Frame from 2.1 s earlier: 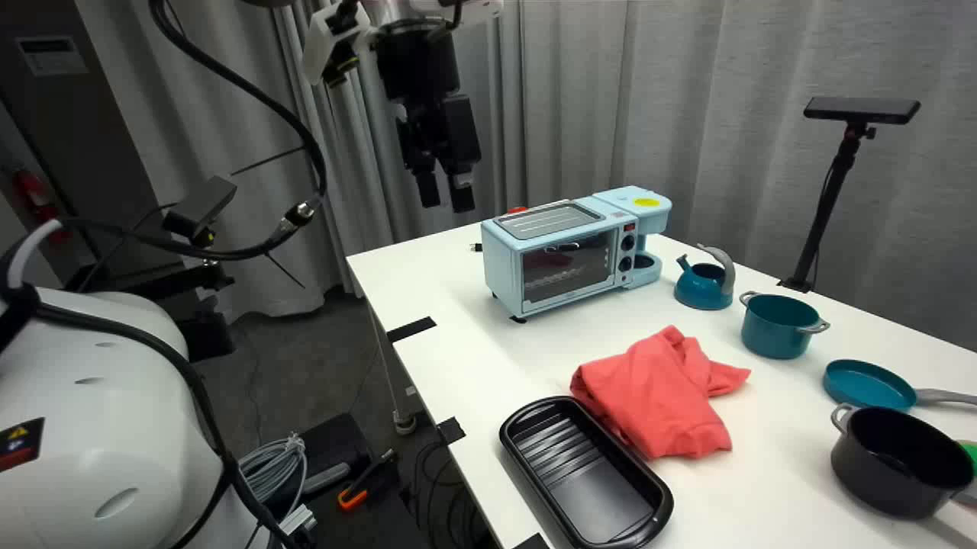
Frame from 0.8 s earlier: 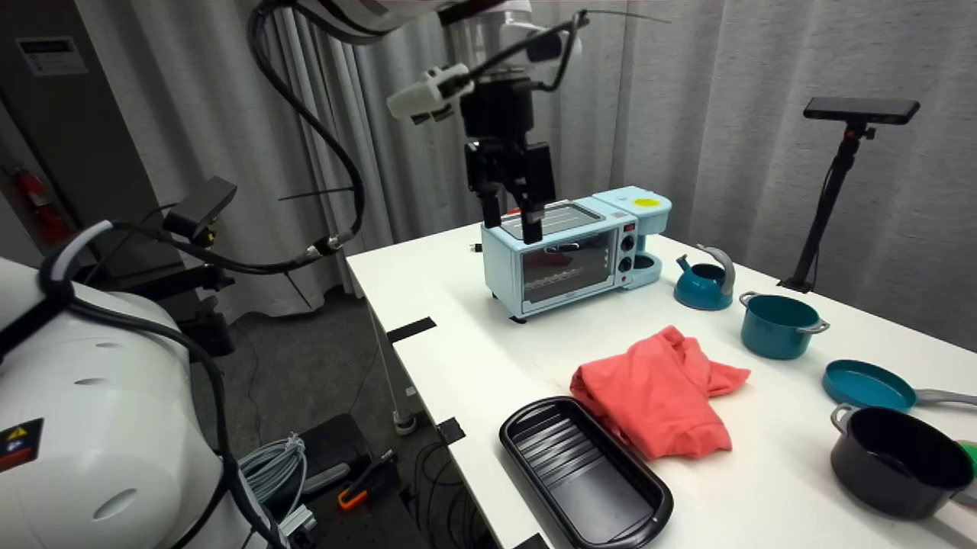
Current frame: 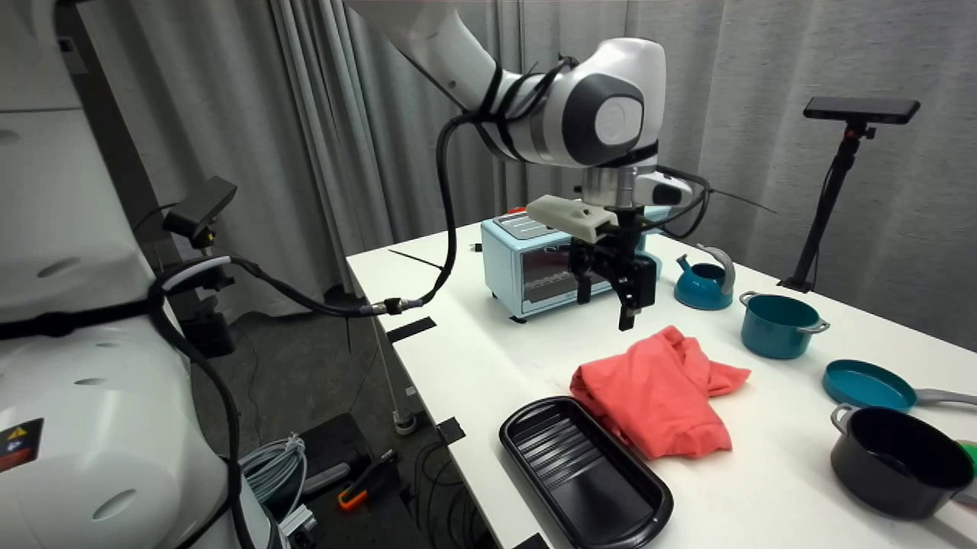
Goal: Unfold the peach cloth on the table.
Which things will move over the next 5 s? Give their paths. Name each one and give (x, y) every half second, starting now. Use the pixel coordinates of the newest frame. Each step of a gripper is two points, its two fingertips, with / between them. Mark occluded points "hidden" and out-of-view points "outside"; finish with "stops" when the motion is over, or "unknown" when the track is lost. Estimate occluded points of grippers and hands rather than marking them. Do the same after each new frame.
peach cloth: (656, 393) (656, 393) (656, 393) (656, 393) (656, 393) (656, 393) (655, 392) (652, 384) (649, 375) (643, 361) (619, 344)
gripper: (625, 327)/(586, 303) (655, 368)/(614, 341) (658, 366)/(618, 339) (698, 388)/(660, 355) (710, 434)/(680, 393) (706, 447)/(685, 412) (704, 430)/(698, 420) (717, 400)/(716, 399) (686, 324)/(685, 322) (638, 270)/(637, 268) (605, 251)/(604, 249)

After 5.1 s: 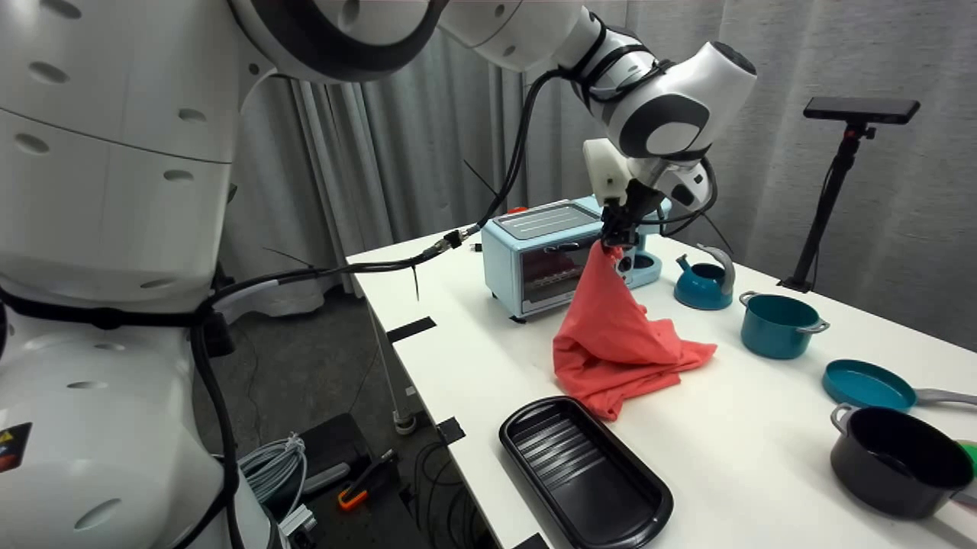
peach cloth: (615, 342) (617, 346) (619, 351) (620, 354) (620, 354) (620, 354) (620, 354) (614, 349) (603, 347) (588, 355) (588, 360)
gripper: (601, 252)/(601, 250) (604, 270)/(598, 248) (625, 303)/(618, 268) (616, 355)/(615, 323) (636, 360)/(638, 330) (619, 365)/(621, 347) (626, 339)/(626, 338) (616, 287)/(615, 286) (562, 280)/(561, 279) (545, 305)/(534, 295) (598, 311)/(561, 286)

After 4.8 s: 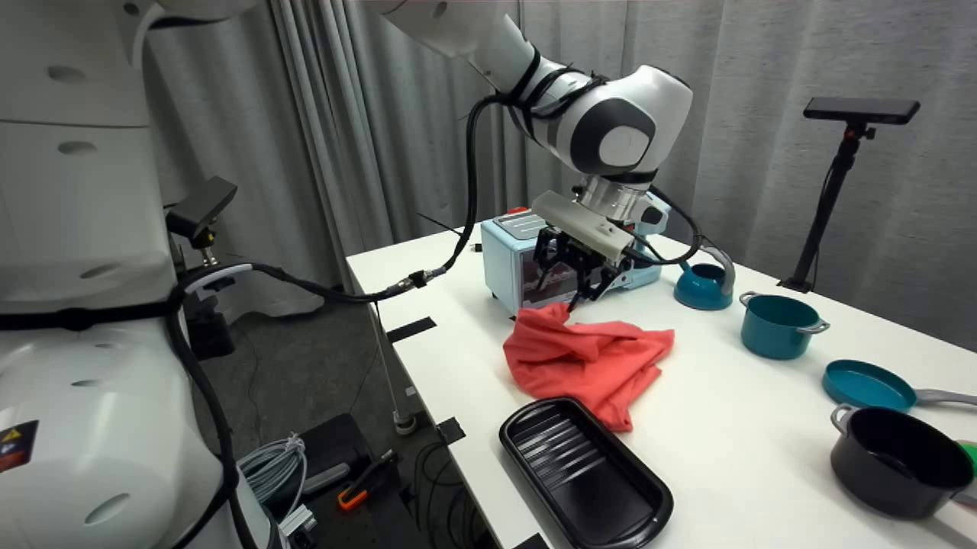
peach cloth: (588, 360) (588, 360) (589, 360) (595, 361) (625, 365) (671, 373) (686, 378) (700, 382) stops
gripper: (570, 310)/(543, 291) (626, 330)/(590, 299) (627, 370)/(601, 339) (619, 385)/(601, 355) (651, 396)/(636, 367) (704, 408)/(692, 378) (726, 412)/(714, 383) (756, 388)/(740, 360) (737, 369)/(723, 341) (731, 380)/(717, 352) (725, 386)/(716, 367)

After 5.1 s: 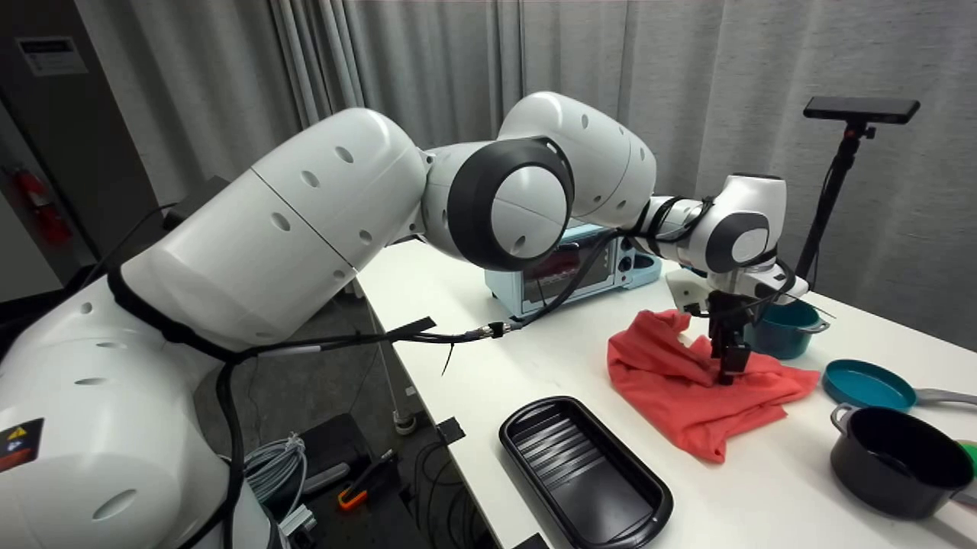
peach cloth: (701, 383) (704, 383) (704, 373) (697, 377) (688, 382) (676, 385) (664, 387) stops
gripper: (726, 384)/(718, 367) (733, 371)/(732, 368) (750, 342)/(748, 339) (740, 318)/(737, 315) (643, 325)/(640, 322) (603, 350)/(589, 333) (642, 351)/(621, 322) (677, 362)/(659, 330) (692, 376)/(676, 347) (705, 381)/(700, 370) (714, 366)/(713, 363)

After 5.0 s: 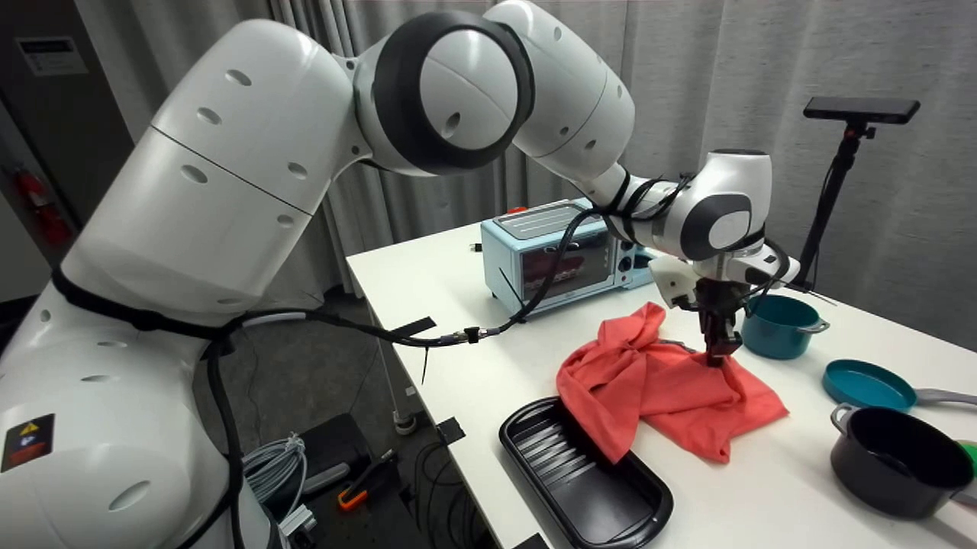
peach cloth: (659, 387) (660, 388) (661, 390) (665, 403) (667, 410) stops
gripper: (714, 366)/(713, 363) (706, 376)/(704, 373) (689, 451)/(685, 448) (690, 517)/(677, 509) (743, 484)/(702, 464) (735, 413)/(691, 386) (670, 384)/(626, 356) (651, 383)/(601, 357) (627, 386)/(573, 364) (607, 403)/(551, 390) (614, 422)/(567, 418)

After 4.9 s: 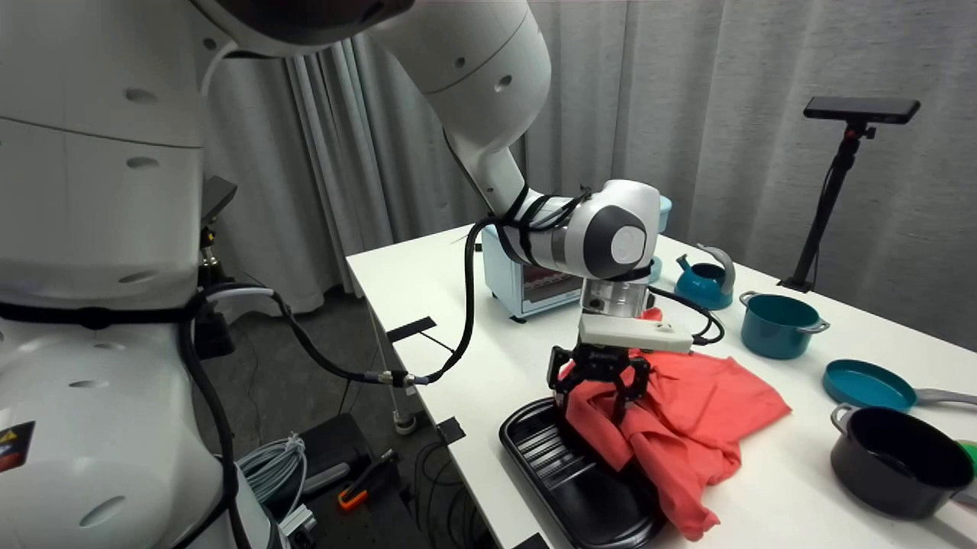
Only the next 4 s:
peach cloth: (670, 410) (670, 412) (666, 412) (654, 413) (643, 415) (637, 416) stops
gripper: (615, 420)/(564, 414) (603, 430)/(583, 428) (585, 428)/(584, 428) (554, 370)/(553, 370) (518, 329)/(516, 328) (531, 331)/(506, 318) (598, 329)/(547, 308) (668, 312)/(609, 289) (701, 299)/(637, 274)

